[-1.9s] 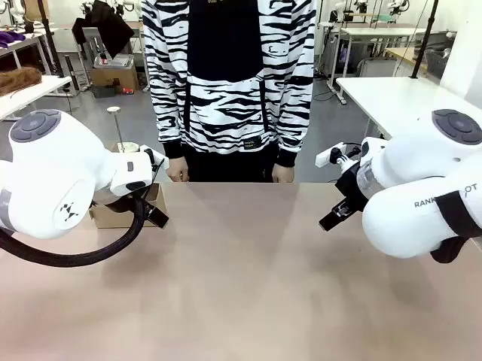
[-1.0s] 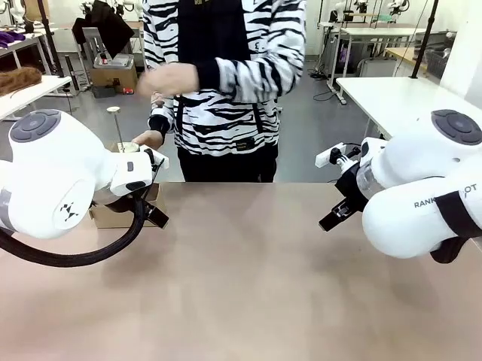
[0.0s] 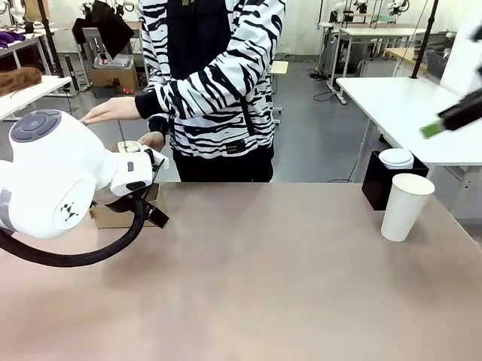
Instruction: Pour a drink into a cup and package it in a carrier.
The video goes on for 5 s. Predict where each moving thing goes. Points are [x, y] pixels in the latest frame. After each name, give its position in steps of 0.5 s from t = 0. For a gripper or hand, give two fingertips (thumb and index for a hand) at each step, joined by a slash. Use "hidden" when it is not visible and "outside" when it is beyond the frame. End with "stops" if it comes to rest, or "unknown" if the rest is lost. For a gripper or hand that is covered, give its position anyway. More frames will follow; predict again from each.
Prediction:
glass French press: [133, 170] [133, 170] [133, 170] [133, 170] [133, 170] [133, 170] [133, 170] [139, 159] [153, 116] [163, 85] [162, 82]
hand on the left: [138, 141]/[145, 153] [138, 141]/[145, 153] [138, 141]/[145, 153] [139, 141]/[145, 153] [139, 142]/[146, 153] [140, 142]/[147, 153] [140, 142]/[147, 153] [145, 131]/[149, 143] [150, 87]/[149, 99] [151, 57]/[150, 71] [145, 53]/[145, 69]
hand on the right: [105, 117]/[81, 121] [108, 122]/[85, 127] [111, 127]/[89, 132] [111, 130]/[91, 135] [114, 137]/[94, 140] [117, 144]/[97, 145] [117, 146]/[98, 146] [123, 132]/[105, 136] [139, 83]/[122, 88] [152, 47]/[136, 50] [151, 41]/[134, 43]
robot's right gripper: [440, 120]/[424, 133] [464, 136]/[456, 149] [478, 140]/[470, 151] outside [459, 185]/[458, 203] [449, 192]/[448, 209] [430, 200]/[428, 215] [417, 198]/[414, 215] [398, 199]/[396, 215] [387, 198]/[386, 211] [388, 198]/[387, 210]

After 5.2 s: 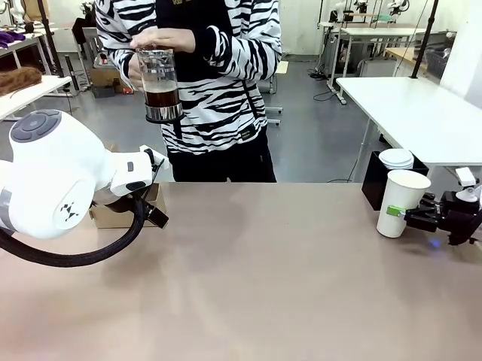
white paper cup: [401, 203] [368, 172] [309, 159] [297, 167] stops
glass French press: [160, 84] [161, 86] [179, 76] [204, 80] [229, 85] [250, 100] [266, 123] [269, 131] stops
hand on the left: [141, 55]/[142, 71] [144, 59]/[145, 71] [163, 49]/[163, 63] [188, 50]/[189, 64] [213, 58]/[213, 71] [240, 74]/[238, 86] [265, 95]/[260, 108] [278, 102]/[271, 115] [283, 102]/[277, 115] stops
hand on the right: [148, 43]/[131, 45] [161, 44]/[145, 41] [186, 35]/[169, 29] [214, 40]/[199, 34] [235, 47]/[224, 41] [255, 63]/[253, 63] [272, 86]/[287, 101] [277, 95]/[298, 117] [282, 100]/[302, 121] stops
robot's right gripper: [388, 197]/[387, 209] [363, 170]/[359, 181] [304, 154]/[295, 161] [291, 163]/[282, 171] stops

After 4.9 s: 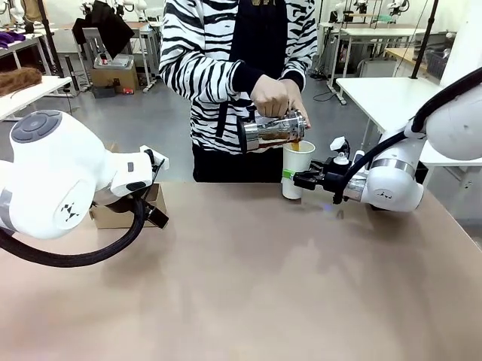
glass French press: [272, 131] [269, 140] [247, 128] [170, 146] [134, 167] [133, 171] stops
hand on the left: [288, 100]/[283, 114] [264, 114]/[260, 127] [230, 108]/[230, 120] [170, 113]/[165, 124] [141, 134]/[145, 145] [145, 143]/[148, 153] [164, 159]/[163, 168] [183, 176]/[179, 184] [210, 174]/[206, 182] [238, 167]/[236, 177] [266, 176]/[267, 183]
hand on the right: [286, 104]/[305, 125] [267, 87]/[290, 113] [234, 71]/[247, 94] [174, 95]/[158, 115] [141, 118]/[127, 136] [151, 127]/[135, 143] [214, 133]/[208, 147] [278, 140]/[281, 151] [328, 140]/[335, 152] [375, 139]/[383, 152] [359, 74]/[378, 83]

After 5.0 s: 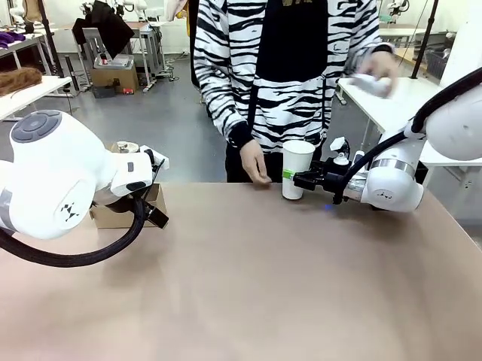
white paper cup: [296, 169] [296, 169] [296, 169] [296, 170] [296, 170] [296, 170] [296, 170] [296, 170] [310, 142] [327, 120] [342, 106]
glass French press: [133, 171] [133, 171] [133, 171] [133, 171] [133, 171] [133, 171] [133, 171] [133, 171] [143, 163] [194, 148] [270, 129]
white plastic lid: [371, 84] [299, 145] [299, 146] [301, 148] [301, 147] [301, 147] [301, 147] [301, 147] [315, 115] [332, 87] [348, 66]
hand on the left: [266, 176]/[267, 183] [279, 188]/[283, 198] [283, 190]/[281, 197] [283, 190]/[281, 198] [266, 181]/[266, 190] [219, 172]/[221, 179] [168, 167]/[174, 173] [135, 145]/[144, 154] [144, 133]/[150, 146] [193, 121]/[195, 136] [262, 108]/[261, 121]
hand on the right: [359, 74]/[378, 83] [297, 135]/[294, 148] [284, 139]/[294, 155] [284, 144]/[293, 157] [301, 145]/[313, 154] [316, 151]/[322, 159] [303, 162]/[308, 171] [310, 171]/[315, 179] [313, 172]/[315, 181] outside outside
robot's right gripper: [291, 165]/[283, 173] [291, 165]/[283, 173] [291, 164]/[283, 172] [291, 165]/[283, 174] [291, 165]/[283, 173] [291, 165]/[283, 173] [291, 165]/[283, 173] [291, 165]/[283, 173] [301, 144]/[293, 153] [326, 98]/[318, 107] [336, 89]/[330, 97]

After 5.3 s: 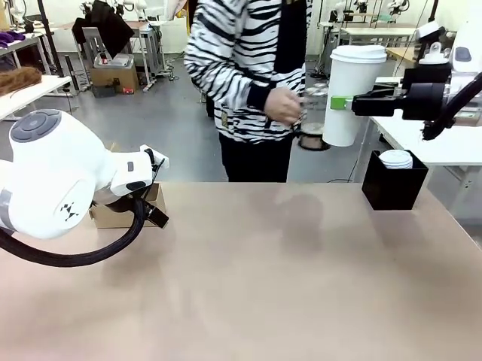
glass French press: [316, 117] [378, 92] hidden hidden hidden hidden hidden hidden hidden hidden hidden
hand on the left: [304, 100]/[300, 112] [359, 76]/[357, 87] [385, 71]/[388, 80] [399, 69]/[402, 80] [408, 68]/[411, 79] [410, 69]/[412, 79] [413, 69]/[414, 80] [407, 74]/[409, 83] [326, 108]/[322, 115] [279, 103]/[275, 110] [246, 103]/[243, 109]
robot's left gripper: [165, 225]/[139, 208] [165, 225]/[139, 208] [162, 216]/[136, 200] [131, 172]/[98, 160] [125, 139]/[88, 133] [137, 145]/[102, 143] [140, 149]/[105, 147] [132, 151]/[106, 151] [125, 155]/[109, 155] [116, 157]/[115, 157] [117, 157]/[116, 157]

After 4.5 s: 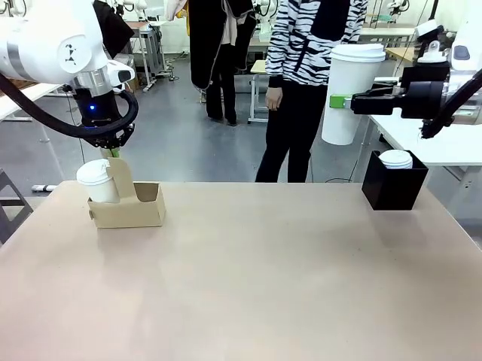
white paper cup: [350, 96] [350, 96] [350, 96] [350, 96] [350, 96] [350, 96] [350, 96] [350, 96] [350, 96] [313, 120] [278, 147]
white plastic lid: [358, 52] [358, 52] [358, 52] [358, 52] [358, 52] [358, 52] [358, 52] [358, 52] [358, 52] [318, 78] [283, 108]
cardboard cup carrier: [126, 198] [126, 198] [123, 177] [148, 180] [203, 212] [230, 240] [233, 247] [233, 249] stops
white lidded cup: [102, 188] [102, 188] [96, 165] [118, 167] [175, 198] [205, 226] [209, 233] [209, 237] stops
hand on the left: [279, 103]/[275, 110] [246, 103]/[243, 109] [223, 107]/[220, 113] [221, 113]/[217, 118] [214, 124]/[210, 130] [199, 140]/[195, 147] [197, 153]/[193, 160] [199, 165]/[195, 172] [202, 178]/[197, 184] outside outside
hand on the right: outside [304, 105]/[307, 108] [294, 106]/[297, 111] [288, 122]/[291, 128] [289, 134]/[292, 141] [287, 138]/[290, 143] [290, 146]/[293, 151] [295, 155]/[298, 160] [300, 165]/[303, 168] outside outside
robot's left gripper: [116, 157]/[115, 157] [117, 157]/[116, 157] [113, 134]/[112, 134] [136, 117]/[135, 117] [204, 158]/[203, 158] [236, 189]/[235, 189] [237, 208]/[236, 208] [242, 207]/[235, 207] [254, 194]/[215, 193] [198, 152]/[156, 143] [109, 158]/[83, 137]
robot's right gripper: [337, 94]/[330, 101] [337, 94]/[330, 101] [337, 94]/[330, 101] [337, 93]/[330, 100] [337, 93]/[330, 100] [337, 93]/[330, 100] [337, 93]/[330, 100] [337, 93]/[330, 100] [337, 93]/[330, 100] [306, 115]/[304, 123] [259, 143]/[263, 155]

